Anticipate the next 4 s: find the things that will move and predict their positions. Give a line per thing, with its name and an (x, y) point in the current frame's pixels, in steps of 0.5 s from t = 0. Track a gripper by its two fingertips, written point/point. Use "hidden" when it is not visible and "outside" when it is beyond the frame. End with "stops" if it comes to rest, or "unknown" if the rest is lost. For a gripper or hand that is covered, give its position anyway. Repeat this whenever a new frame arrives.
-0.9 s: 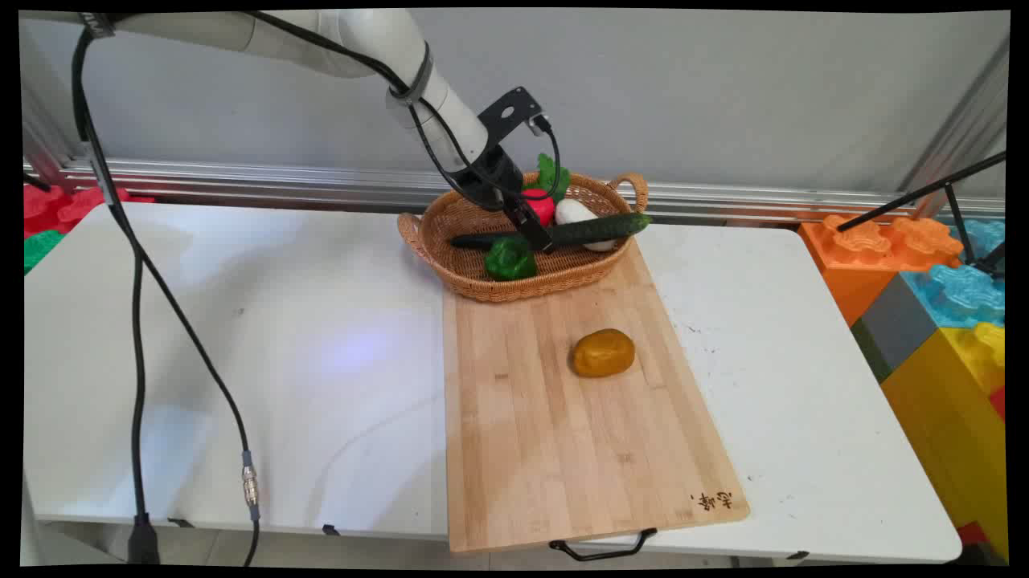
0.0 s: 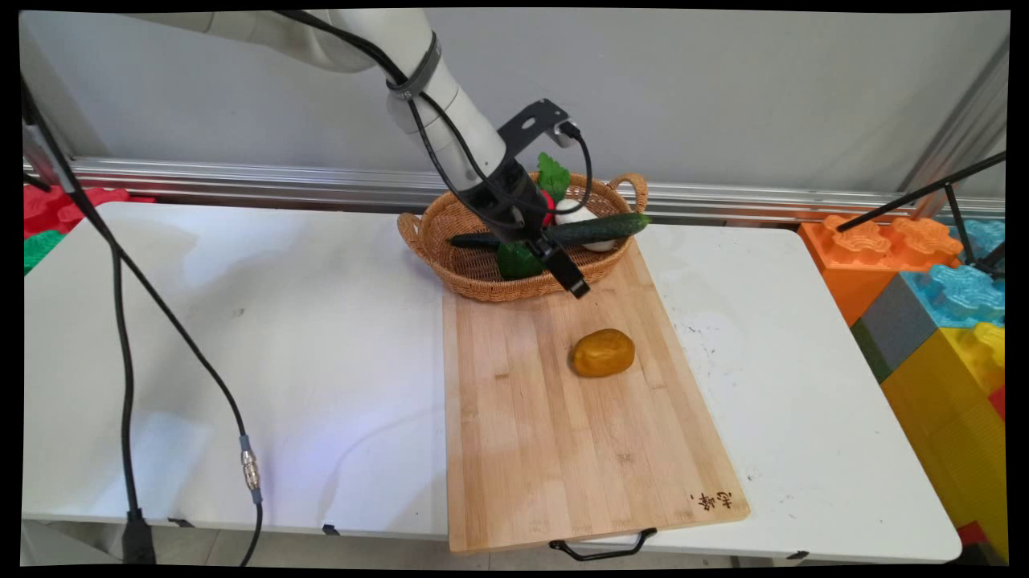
yellow-brown potato: (603, 353) (603, 353) (603, 353) (603, 353) (605, 355) (618, 317) (567, 239) (510, 204) (460, 188)
robot gripper: (584, 294)/(577, 284) (601, 336)/(592, 324) (611, 363)/(597, 343) (609, 373)/(601, 350) (611, 371)/(605, 347) (626, 332)/(618, 309) (578, 249)/(572, 232) (522, 212)/(518, 198) (471, 196)/(471, 183)

